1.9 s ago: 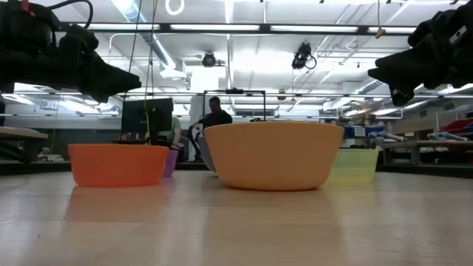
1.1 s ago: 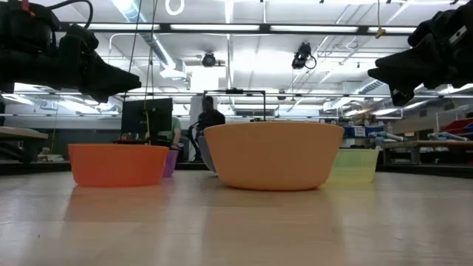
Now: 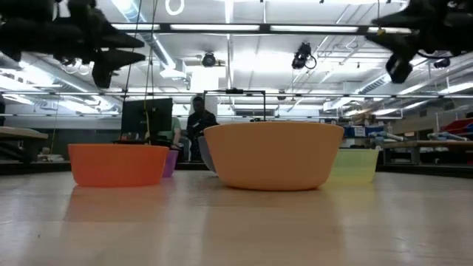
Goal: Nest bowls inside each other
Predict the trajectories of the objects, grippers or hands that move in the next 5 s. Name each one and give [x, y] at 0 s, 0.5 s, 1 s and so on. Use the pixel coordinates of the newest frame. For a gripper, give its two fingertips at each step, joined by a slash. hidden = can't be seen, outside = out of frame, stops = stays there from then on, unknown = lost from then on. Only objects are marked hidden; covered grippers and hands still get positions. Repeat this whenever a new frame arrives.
gray bowl: [242, 154] [242, 154] [242, 154] [242, 154] [242, 154] [239, 155] [234, 155] [234, 155] [234, 155] [238, 154] [271, 76]
robot's left gripper: [146, 59]/[145, 47] [175, 45]/[178, 35] [180, 40]/[183, 28] [184, 28]/[184, 15] [161, 73]/[165, 68] stops
robot's right gripper: [370, 24]/[365, 36] [299, 51]/[299, 59] [263, 79]/[266, 85] [246, 64]/[249, 71] [268, 86]/[272, 86] [251, 136]/[258, 136] [251, 145]/[260, 144] [241, 133]/[251, 135] [242, 141]/[253, 142] [247, 165]/[251, 164] [271, 94]/[271, 95]

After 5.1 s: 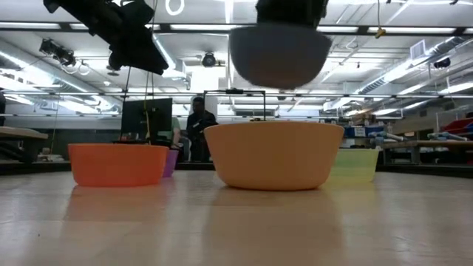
gray bowl: [279, 56] [268, 124] [273, 147] [273, 146] [273, 146] [273, 146] [273, 146] [273, 146] [273, 146] [269, 145] [269, 145]
translucent yellow bowl: [344, 166] [344, 166] [344, 166] [344, 166] [344, 166] [344, 166] [344, 166] [346, 166] [350, 166] [334, 98] [279, 90]
robot's left gripper: [163, 73]/[167, 69] [163, 73]/[168, 68] [162, 74]/[167, 69] [155, 82]/[160, 77] [129, 117]/[130, 114] [142, 118]/[144, 114] [149, 112]/[151, 107] [151, 111]/[153, 106] [154, 108]/[156, 103] [157, 105]/[160, 99] [164, 96]/[167, 90]
robot's right gripper: [278, 79]/[278, 80] [269, 130]/[269, 130] [270, 135]/[275, 135] [299, 107]/[305, 105] [357, 114]/[362, 106] [383, 152]/[388, 143] [359, 137]/[368, 134] [358, 165]/[369, 162] [358, 170]/[358, 169] [343, 110]/[343, 110] [287, 112]/[287, 112]

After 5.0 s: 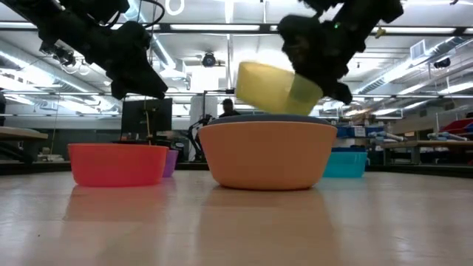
translucent yellow bowl: [279, 90] [285, 132] hidden hidden hidden hidden hidden hidden hidden hidden hidden
translucent blue bowl: [340, 164] [340, 164] [340, 164] [340, 164] [335, 157] [308, 120] [281, 83] [286, 95] hidden hidden hidden
robot's left gripper: [164, 96]/[167, 90] [164, 97]/[167, 90] [164, 97]/[167, 90] [164, 97]/[167, 90] [164, 97]/[167, 90] [164, 97]/[167, 90] [168, 91]/[171, 84] [168, 92]/[171, 85] [168, 92]/[171, 85] [96, 130]/[96, 121] [96, 141]/[105, 132]
robot's right gripper: [287, 112]/[287, 112] [283, 119]/[289, 125] [321, 114]/[331, 115] [338, 143]/[350, 142] [336, 170]/[345, 168] [333, 138]/[333, 138] [285, 97]/[285, 97] [284, 116]/[285, 117] [280, 111]/[287, 122] [295, 79]/[301, 86] [297, 73]/[304, 79]

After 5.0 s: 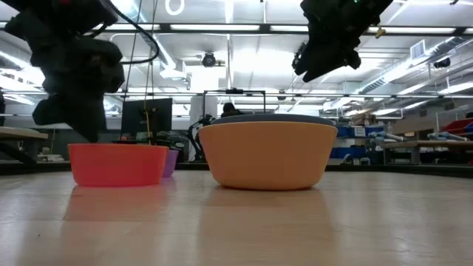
translucent red bowl: [118, 165] [118, 165] [124, 103] [189, 99] [244, 99] [260, 112] hidden hidden hidden hidden hidden
translucent purple bowl: [144, 163] [144, 163] [144, 163] [144, 163] [144, 163] [144, 163] [144, 163] [144, 163] [146, 160] [222, 94] [256, 99]
robot's left gripper: [96, 141]/[105, 132] [94, 166]/[102, 160] [131, 136]/[131, 136] [208, 101]/[208, 101] [233, 118]/[233, 117] [235, 113]/[240, 108] [185, 119]/[188, 119] [135, 150]/[127, 153] [133, 166]/[132, 166] [227, 75]/[227, 75] [260, 84]/[259, 82]
robot's right gripper: [297, 73]/[304, 79] [297, 73]/[303, 79] [297, 73]/[303, 79] [297, 74]/[304, 79] [299, 74]/[305, 79] [299, 75]/[305, 79] [302, 77]/[308, 81] [302, 76]/[308, 80] [302, 76]/[308, 79] [305, 77]/[312, 78] [312, 80]/[320, 80]

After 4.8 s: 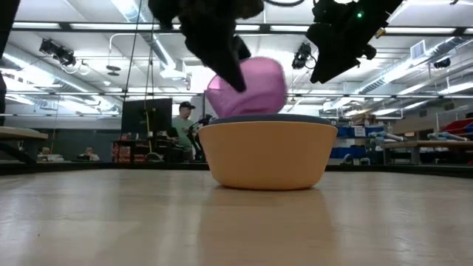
translucent purple bowl: [247, 92] [271, 111] [271, 111] [271, 111] [271, 111] [271, 118] [271, 126] [271, 130] stops
robot's left gripper: [242, 89]/[242, 89] [263, 88]/[261, 81] [274, 66]/[276, 49] [272, 68]/[275, 49] [277, 61]/[280, 42] [247, 103]/[250, 90] outside outside outside outside outside
robot's right gripper: [312, 80]/[319, 80] [312, 80]/[320, 80] [312, 80]/[320, 80] [309, 79]/[317, 79] [309, 78]/[317, 79] [309, 79]/[317, 79] [308, 77]/[314, 78] outside outside outside outside

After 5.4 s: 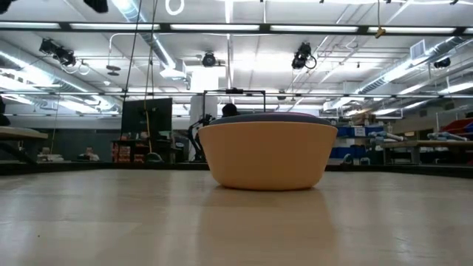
robot's left gripper: outside [148, 12]/[148, 8] [145, 13]/[143, 7] [139, 44]/[136, 39] [133, 24]/[130, 19] [120, 13]/[116, 7] [126, 55]/[122, 51] [121, 68]/[114, 64] stops
robot's right gripper: outside outside outside/[365, 2] [380, 30]/[371, 37] [373, 66]/[366, 72] [375, 39]/[369, 46] [374, 63]/[367, 69] [372, 72]/[365, 78] [367, 75]/[362, 80] stops

